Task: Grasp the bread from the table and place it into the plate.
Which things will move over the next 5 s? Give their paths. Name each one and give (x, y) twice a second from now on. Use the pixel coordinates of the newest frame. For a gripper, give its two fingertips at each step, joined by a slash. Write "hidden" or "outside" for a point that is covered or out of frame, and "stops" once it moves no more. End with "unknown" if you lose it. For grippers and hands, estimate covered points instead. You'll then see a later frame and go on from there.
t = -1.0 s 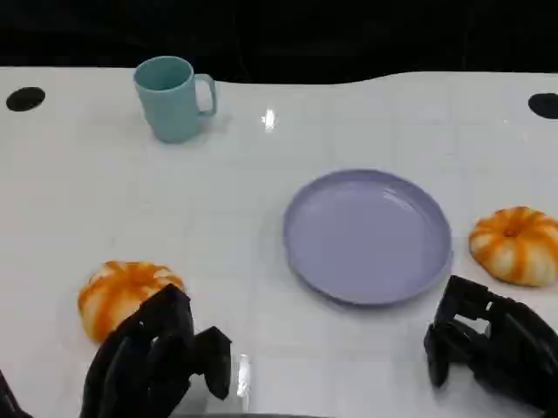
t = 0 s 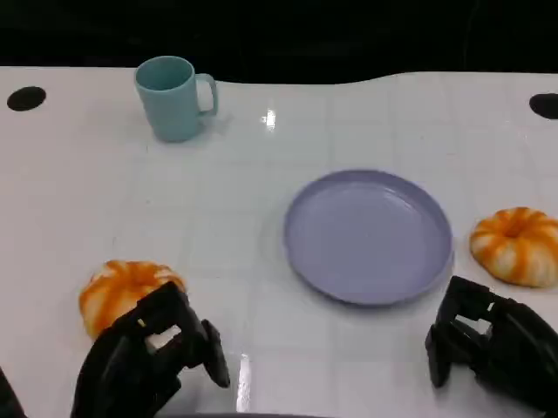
orange-striped round bread: (131, 302) (131, 302) (131, 302) (131, 302) (130, 297) (130, 292) (135, 279) (174, 223) (256, 206) (330, 198) (352, 207)
left gripper: (226, 386)/(201, 352) (199, 377)/(196, 320) (173, 369)/(190, 288) (146, 361)/(184, 256) (149, 339)/(179, 256) (152, 317)/(174, 257) (158, 304)/(173, 256) (197, 252)/(208, 208) (272, 243)/(284, 203) (342, 236)/(356, 203) (363, 242)/(382, 209)

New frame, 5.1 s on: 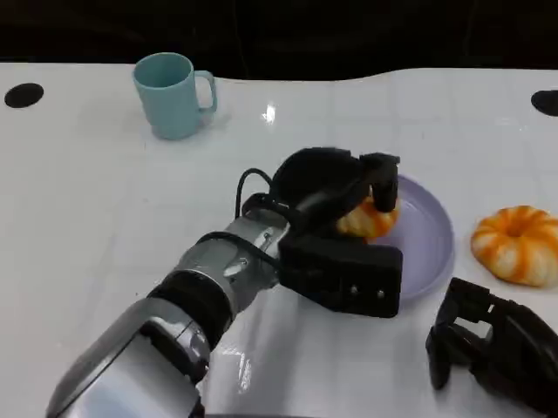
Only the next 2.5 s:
orange-striped round bread: (354, 210) (359, 238) stops
left gripper: (364, 244)/(385, 211) (360, 263)/(403, 176) (349, 263)/(385, 171) (320, 289)/(334, 213) (276, 342)/(268, 289) (242, 385)/(215, 350)

